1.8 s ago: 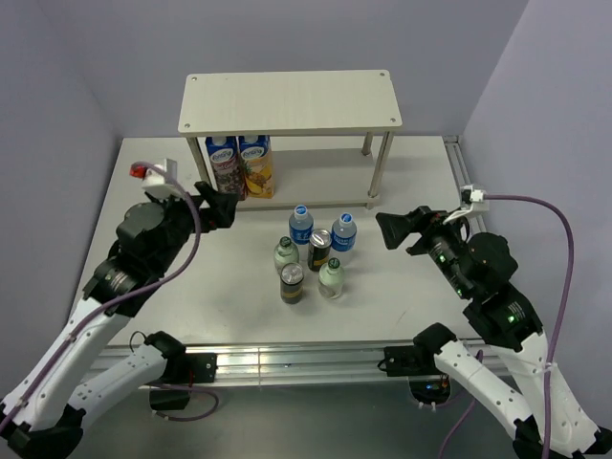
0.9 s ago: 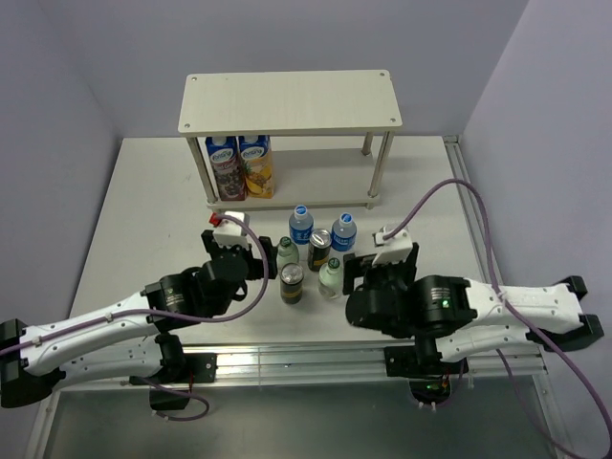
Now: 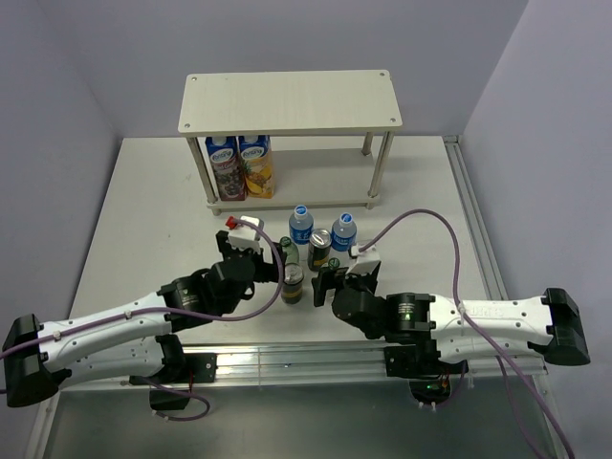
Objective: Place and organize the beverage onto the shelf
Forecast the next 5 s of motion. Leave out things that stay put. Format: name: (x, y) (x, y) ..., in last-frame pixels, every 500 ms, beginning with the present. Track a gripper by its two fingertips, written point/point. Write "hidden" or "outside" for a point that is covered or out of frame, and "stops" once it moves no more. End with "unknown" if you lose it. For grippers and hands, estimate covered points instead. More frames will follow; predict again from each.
clear glass bottle with green cap: (331, 278) hidden hidden (325, 275) (333, 242) (351, 159) (361, 99) (361, 87) (360, 81) (359, 76) (361, 76)
robot's left gripper: (251, 244)/(285, 251) (247, 243)/(282, 250) (248, 244)/(282, 251) (238, 224)/(275, 231) (223, 216)/(262, 222) (217, 216)/(256, 221) (216, 217)/(255, 222) (223, 218)/(261, 225) stops
robot's right gripper: (314, 277)/(348, 272) (318, 266)/(345, 264) (322, 261)/(342, 261) (328, 257)/(335, 257) (337, 229)/(350, 228) (359, 127)/(375, 127) (361, 57)/(377, 57) (364, 53)/(378, 53) (362, 42)/(376, 42) (351, 47)/(379, 48) (346, 72)/(387, 73)

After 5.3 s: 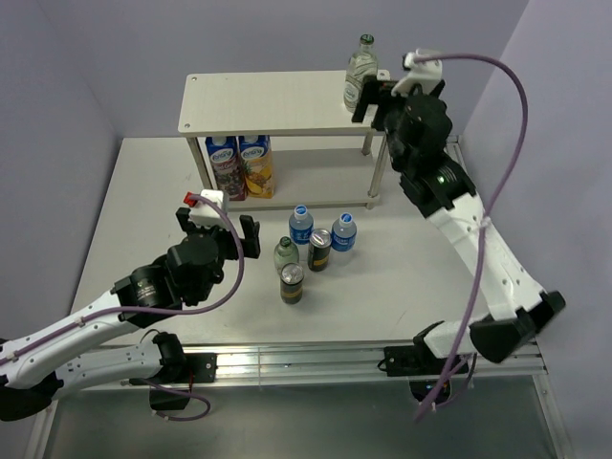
clear glass bottle with green cap: (286, 257) (286, 257) (286, 257) (286, 257) (283, 256) (270, 227) (290, 123) (318, 89) (331, 81) stops
robot's left gripper: (218, 217)/(257, 221) (193, 176)/(231, 172) (188, 183)/(224, 179) stops
robot's right gripper: (361, 90)/(404, 92) (276, 246)/(308, 232) (271, 253)/(301, 243) (270, 242)/(296, 234) (276, 237)/(287, 234) (265, 213)/(276, 209) (275, 75)/(290, 74) (322, 46)/(336, 45) (330, 36)/(344, 36) (318, 41)/(345, 41) (304, 66)/(347, 64)

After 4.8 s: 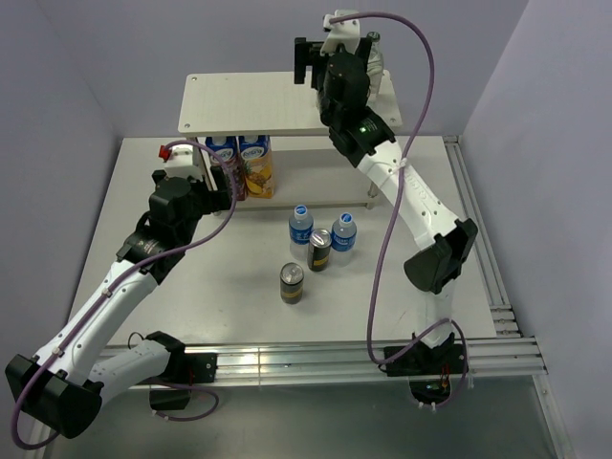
robot's left gripper: (190, 185)/(227, 182) (188, 184)/(224, 181) (224, 192)/(257, 199) (277, 215)/(306, 227) (286, 217)/(316, 225) (288, 215)/(313, 221) (280, 224)/(307, 229) (293, 221)/(304, 223) (287, 218)/(312, 224) (288, 218)/(317, 225) (300, 214)/(315, 217)
robot's right gripper: (305, 52)/(346, 52) (307, 69)/(355, 69) (346, 147)/(390, 148) (370, 218)/(408, 221) (384, 224)/(419, 228) stops

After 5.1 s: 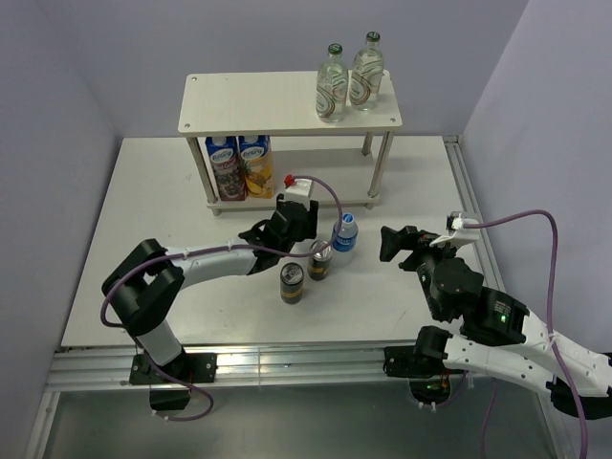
robot's left gripper: (297, 213)/(315, 216) (273, 154)/(296, 158) (196, 71)/(224, 71) (178, 68)/(204, 66) (171, 64)/(208, 58) (174, 68)/(211, 63) (184, 90)/(219, 86) (165, 99)/(205, 91) (232, 179)/(268, 187) (302, 215)/(331, 231) (320, 212)/(348, 230)

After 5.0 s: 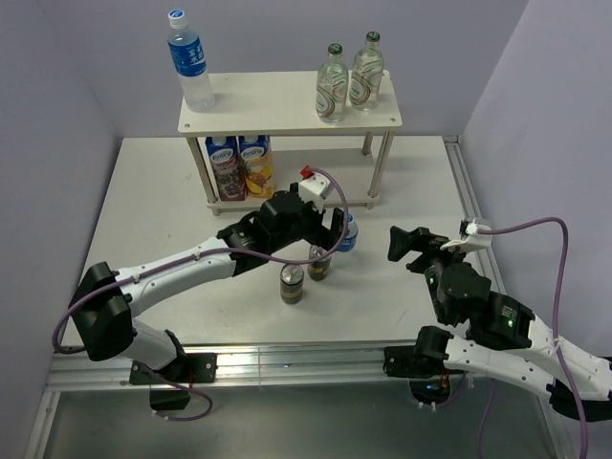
plastic bottle with blue label: (343, 239) (343, 239) (343, 238) (342, 237) hidden hidden hidden hidden (219, 80) stops
robot's left gripper: (320, 212)/(348, 230) (325, 224)/(351, 242) (332, 223)/(358, 241) (337, 227)/(350, 235) (327, 184)/(345, 193) (265, 92)/(290, 96) (229, 74)/(256, 76) (207, 73)/(232, 72) (202, 72)/(226, 70) (193, 59)/(229, 53) (199, 55)/(223, 50)

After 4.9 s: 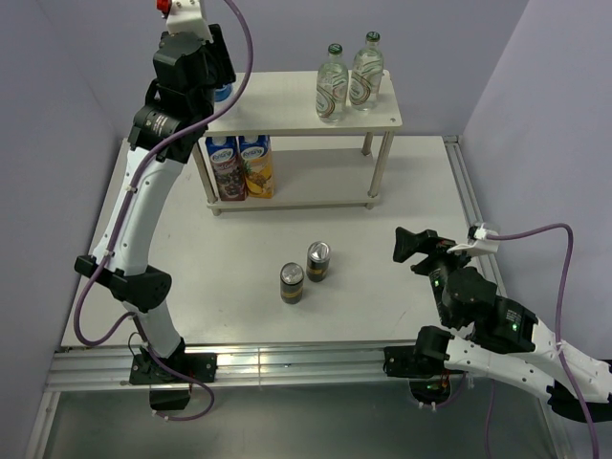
plastic bottle with blue label: (222, 82) (225, 79) (222, 81) (220, 83) (221, 83) (225, 82) (228, 79) stops
robot's left gripper: (200, 55)/(222, 51) (202, 51)/(225, 47) (199, 55)/(223, 50) (199, 57)/(223, 52) (200, 58)/(224, 54) (191, 36)/(227, 29) (204, 40)/(238, 34) (210, 48)/(243, 42) (202, 56)/(241, 50) (167, 75)/(213, 67) (143, 161)/(187, 155)
robot's right gripper: (397, 226)/(431, 234) (397, 226)/(431, 235) (397, 226)/(431, 235) (396, 226)/(430, 235) (395, 226)/(429, 235) (395, 226)/(429, 235) (394, 227)/(428, 235) (393, 228)/(427, 236) (393, 228)/(427, 236) (385, 230)/(419, 235) (338, 261)/(370, 257)

